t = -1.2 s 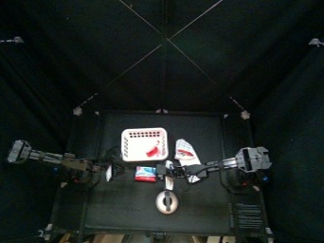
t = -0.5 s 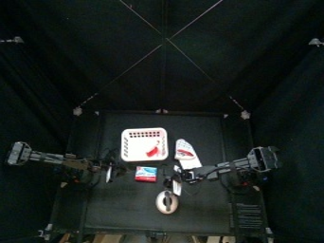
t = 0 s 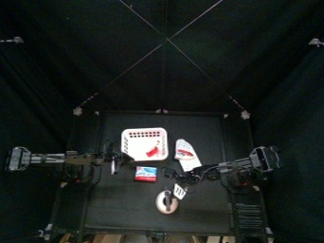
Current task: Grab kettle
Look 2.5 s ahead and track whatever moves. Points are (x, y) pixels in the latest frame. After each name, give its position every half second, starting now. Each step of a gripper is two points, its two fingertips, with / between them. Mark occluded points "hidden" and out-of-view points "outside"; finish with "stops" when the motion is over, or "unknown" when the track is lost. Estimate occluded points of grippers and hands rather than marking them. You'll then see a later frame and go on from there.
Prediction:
robot's right gripper: (169, 196)/(169, 196) (173, 191)/(174, 190) (172, 204)/(173, 202) (168, 203)/(175, 196) (165, 205)/(172, 198) (166, 204)/(174, 197)

